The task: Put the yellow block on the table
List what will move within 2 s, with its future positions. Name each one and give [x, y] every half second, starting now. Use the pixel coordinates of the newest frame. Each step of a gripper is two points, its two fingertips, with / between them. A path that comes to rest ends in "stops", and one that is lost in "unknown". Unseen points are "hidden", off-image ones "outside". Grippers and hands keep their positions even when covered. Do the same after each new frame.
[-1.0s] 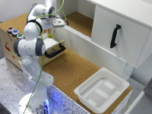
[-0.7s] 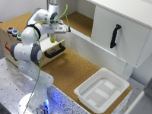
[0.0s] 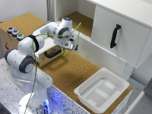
yellow block: [64, 53] [74, 60] [79, 68] [80, 72] [79, 72]
gripper: [67, 50]/[64, 49] [77, 57]/[73, 56] [82, 65]/[79, 64] [83, 69]/[80, 68] [83, 70]/[81, 68]

